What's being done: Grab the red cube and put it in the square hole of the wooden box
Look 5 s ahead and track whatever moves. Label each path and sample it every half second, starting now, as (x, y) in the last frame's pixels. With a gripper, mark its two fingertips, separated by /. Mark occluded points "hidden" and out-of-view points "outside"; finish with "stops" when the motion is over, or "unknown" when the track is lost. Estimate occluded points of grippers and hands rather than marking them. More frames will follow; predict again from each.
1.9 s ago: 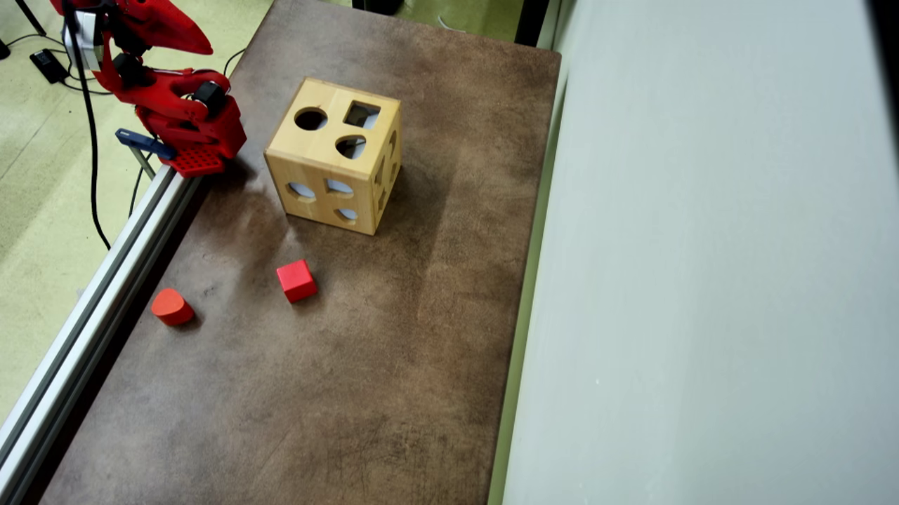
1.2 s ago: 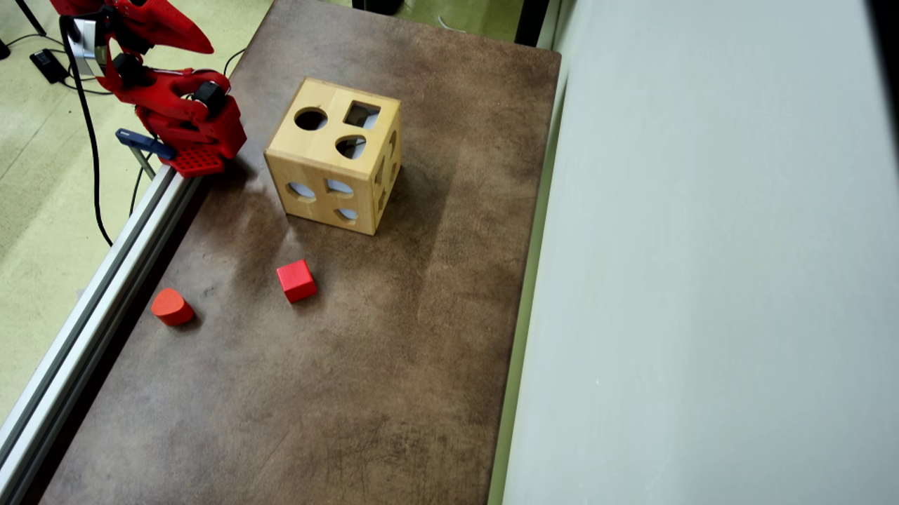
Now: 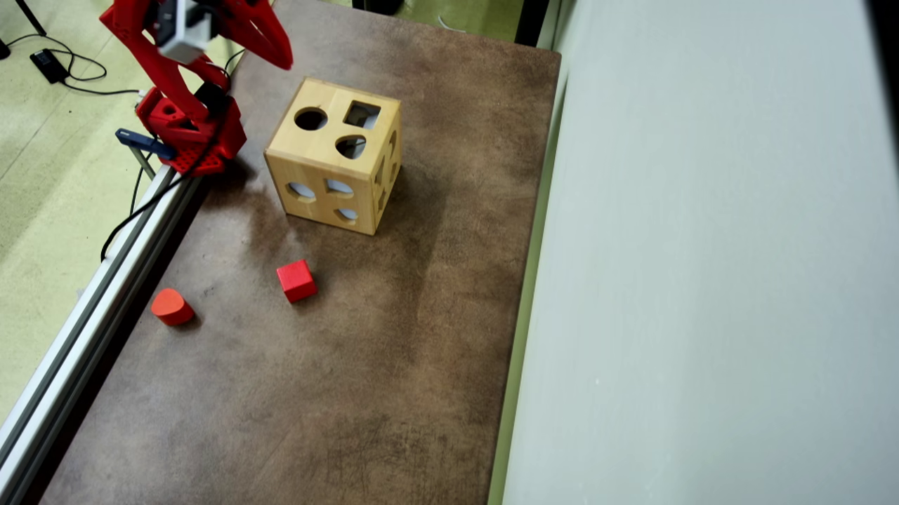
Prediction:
gripper: (294, 75)/(294, 75) (263, 195)/(263, 195) (285, 253)/(285, 252) (294, 273)/(294, 272) (294, 272)/(294, 270) (300, 268)/(297, 261) (287, 275)/(279, 250) (286, 275)/(278, 250) (279, 279)/(272, 252) (285, 291)/(278, 265) (285, 288)/(278, 262)

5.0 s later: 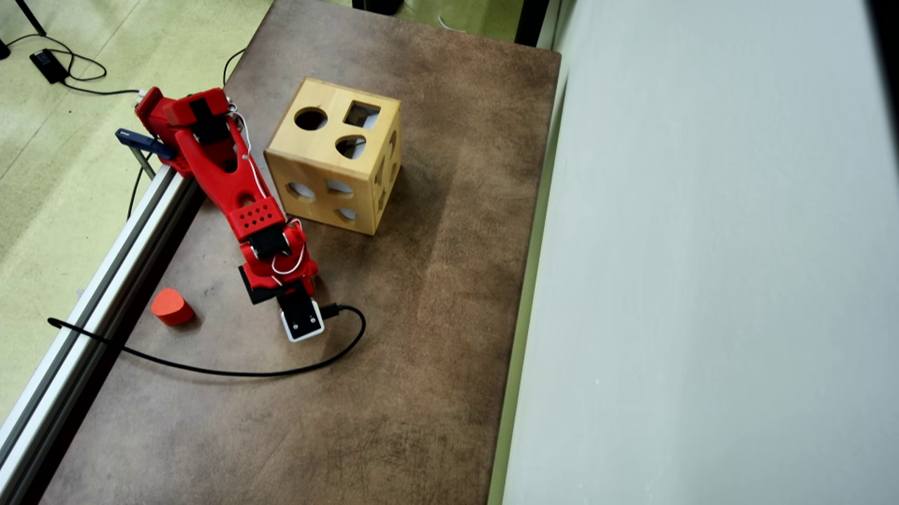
red cube: hidden hidden hidden (267, 230) (284, 199) (306, 159) (330, 126) (342, 109) (344, 108) (348, 109) (353, 108)
gripper: (285, 288)/(278, 262) (285, 288)/(279, 268) (286, 284)/(281, 265) (260, 234)/(266, 214) (267, 220)/(281, 203) (292, 170)/(308, 155) (328, 127)/(340, 112) (330, 111)/(340, 96) (331, 113)/(340, 99) (340, 112)/(349, 97) (344, 111)/(352, 97)

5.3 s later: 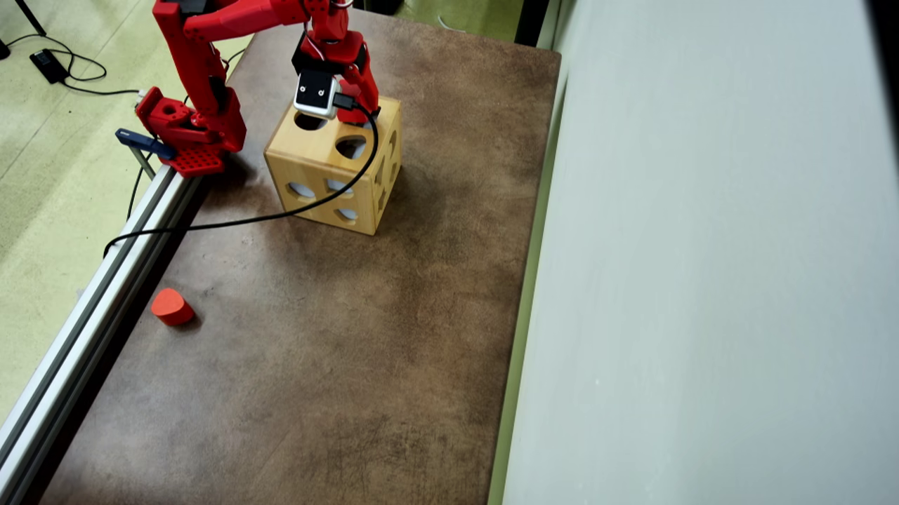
gripper: (344, 111)/(353, 96) (349, 108)/(358, 93) (349, 108)/(358, 93) (349, 107)/(358, 93) (346, 112)/(356, 98) (347, 110)/(356, 95) (348, 111)/(357, 97) (347, 111)/(357, 95) (333, 72)/(343, 53) outside (190, 21)/outside

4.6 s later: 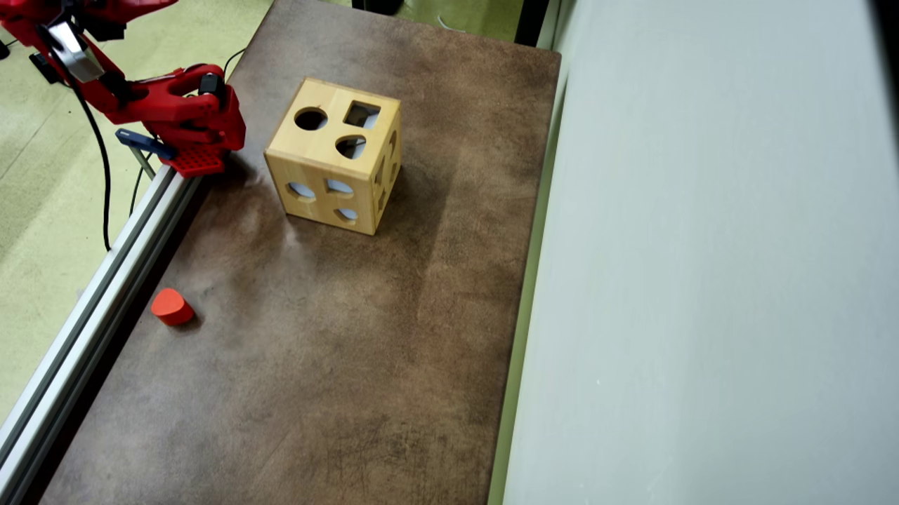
gripper: (192, 5)/outside (188, 23)/outside (215, 55)/(215, 55) stops

